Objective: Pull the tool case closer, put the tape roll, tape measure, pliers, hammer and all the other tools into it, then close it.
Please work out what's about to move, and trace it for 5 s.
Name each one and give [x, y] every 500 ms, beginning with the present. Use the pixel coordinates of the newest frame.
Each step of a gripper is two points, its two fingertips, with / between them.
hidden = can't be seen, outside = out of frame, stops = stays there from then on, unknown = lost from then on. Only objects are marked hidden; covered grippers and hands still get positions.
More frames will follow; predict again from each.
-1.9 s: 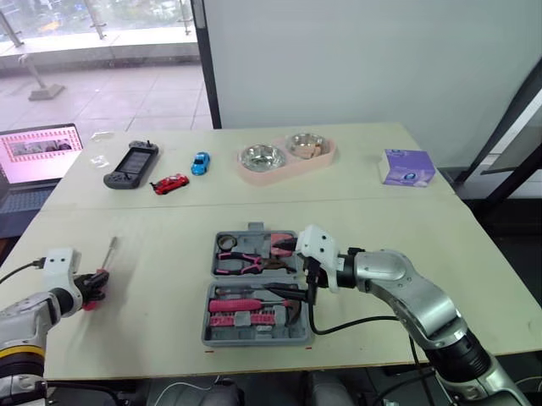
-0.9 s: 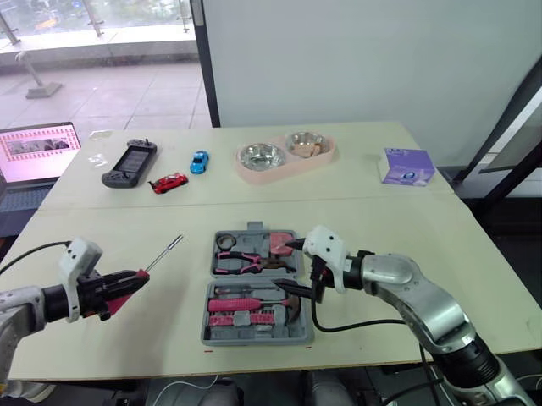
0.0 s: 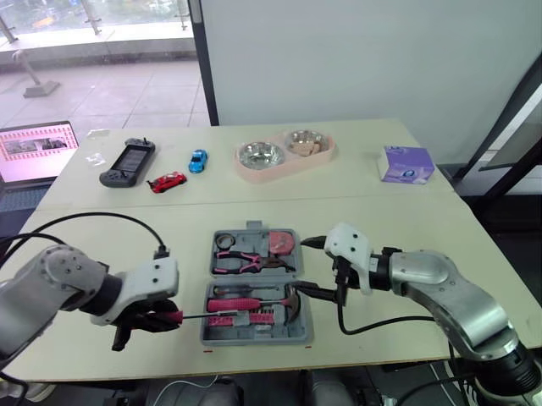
pink-handled screwdriver: [175, 317] [227, 326] [245, 325] [249, 329] [252, 332] stops
left gripper: [177, 308]/[180, 326] [227, 320]/[227, 332] [245, 320]/[244, 332] [250, 323]/[249, 337] [254, 324]/[253, 341] [253, 318]/[253, 349] [251, 321]/[252, 345] [249, 327]/[249, 339] [239, 320]/[240, 325] [217, 294]/[218, 298] [200, 275]/[201, 279]
right gripper: [300, 243]/[290, 284] [302, 266]/[302, 314] [303, 270]/[303, 319] [304, 270]/[305, 319] [305, 270]/[306, 319] [305, 271]/[306, 319] [305, 270]/[305, 318] [305, 269]/[304, 317] [305, 270]/[305, 310] [307, 272]/[306, 293] [307, 275]/[306, 280]

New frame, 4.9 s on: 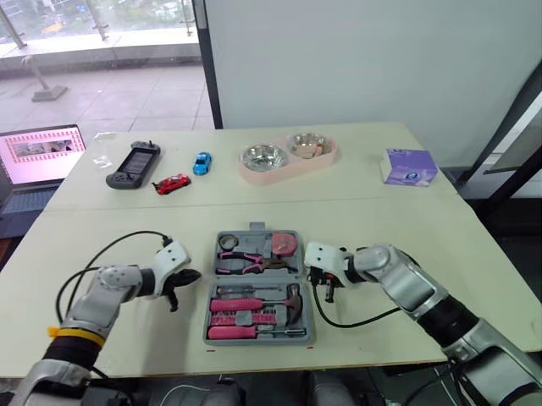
pink-handled screwdriver: [250, 332] [248, 343] [247, 355] [247, 361] [249, 360] [249, 359] [247, 360] [245, 362] stops
grey tool case: [258, 288] [256, 297] [254, 305] [254, 310] [256, 309] [256, 309] [254, 310] [252, 312] [250, 311] [248, 308] [247, 308]
black tape roll: [226, 242] [223, 249] [220, 256] [219, 260] [221, 259] [221, 258] [219, 261] [216, 263] [211, 262] [206, 259] [204, 259]
pink tape measure: [281, 244] [280, 249] [278, 255] [277, 259] [279, 258] [280, 257] [277, 258] stops
pink and black pliers: [252, 264] [250, 271] [248, 279] [248, 283] [249, 281] [250, 281] [248, 283] [245, 284] [242, 284] stops
pink-handled hammer: [257, 304] [256, 313] [255, 322] [255, 327] [257, 325] [258, 325] [256, 326] [254, 327] stops
left gripper: [200, 273]/[201, 277] [203, 284]/[204, 287] [206, 295]/[207, 297] [197, 304]/[198, 306] [185, 313]/[186, 316] [224, 332]/[225, 336] [226, 335]/[227, 338] [227, 338]/[228, 341] [226, 338]/[227, 342] [225, 338]/[226, 342] [211, 339]/[212, 342]
right gripper: [308, 274]/[307, 279] [302, 280]/[302, 285] [297, 286]/[296, 291] [299, 286]/[298, 291] [310, 279]/[308, 283] [299, 272]/[298, 275] [287, 266]/[286, 270] [275, 261]/[274, 264] [264, 255]/[265, 258] [258, 244]/[264, 249] [255, 243]/[261, 249]

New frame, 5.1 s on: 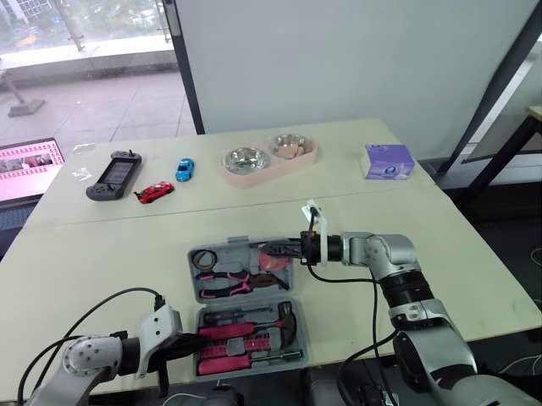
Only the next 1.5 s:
grey tool case: [246, 308] [249, 315] [254, 329] [256, 334]
black tape roll: [203, 260] [203, 273] hidden hidden
pink tape measure: [274, 257] [280, 271] hidden hidden
left gripper: [207, 339]/[208, 343] [165, 341]/[165, 344] [156, 329]/[157, 332] [155, 316]/[156, 319]
right gripper: [255, 244]/[261, 250] [277, 251]/[270, 268] [316, 255]/[314, 289] [342, 267]/[343, 312]

